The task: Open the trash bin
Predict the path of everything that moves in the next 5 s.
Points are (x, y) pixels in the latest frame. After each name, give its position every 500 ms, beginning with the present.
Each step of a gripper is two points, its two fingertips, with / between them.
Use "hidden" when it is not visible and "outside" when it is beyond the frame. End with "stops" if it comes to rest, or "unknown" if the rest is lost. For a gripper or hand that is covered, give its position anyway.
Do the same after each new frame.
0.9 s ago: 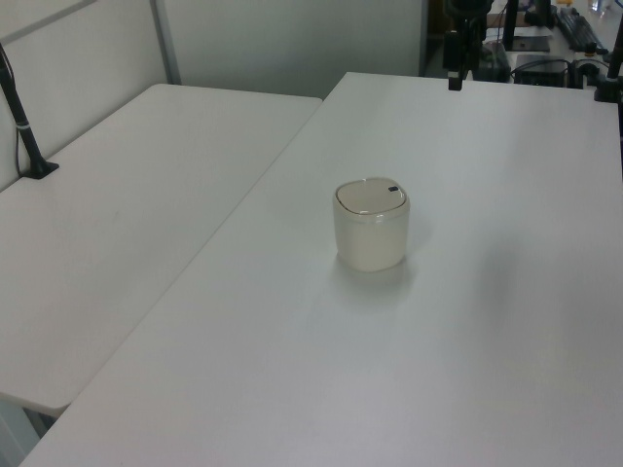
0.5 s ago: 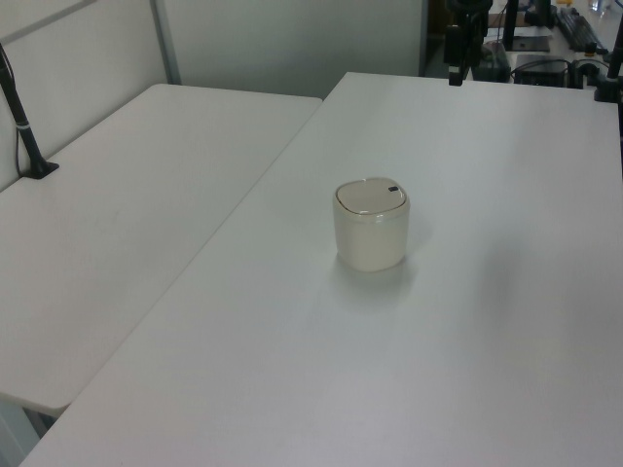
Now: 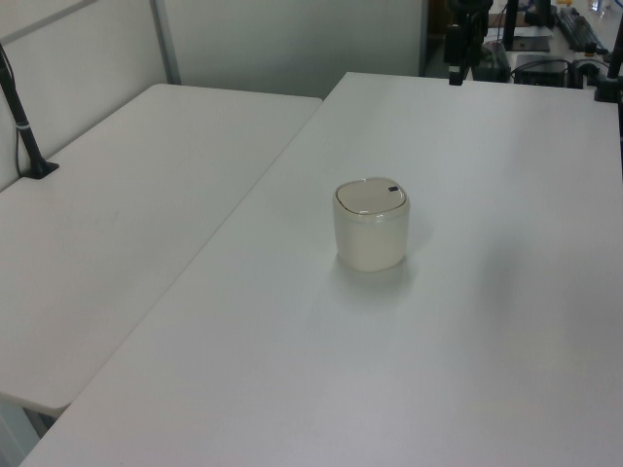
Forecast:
gripper: (472, 67)/(456, 85) (469, 75)/(459, 87) (464, 83)/(464, 84) (426, 116)/(426, 116) (397, 157)/(397, 158) (387, 183)/(387, 183) (387, 190)/(387, 190) (392, 183)/(392, 183) (431, 116)/(431, 116) (464, 61)/(463, 62) (473, 52)/(462, 68)

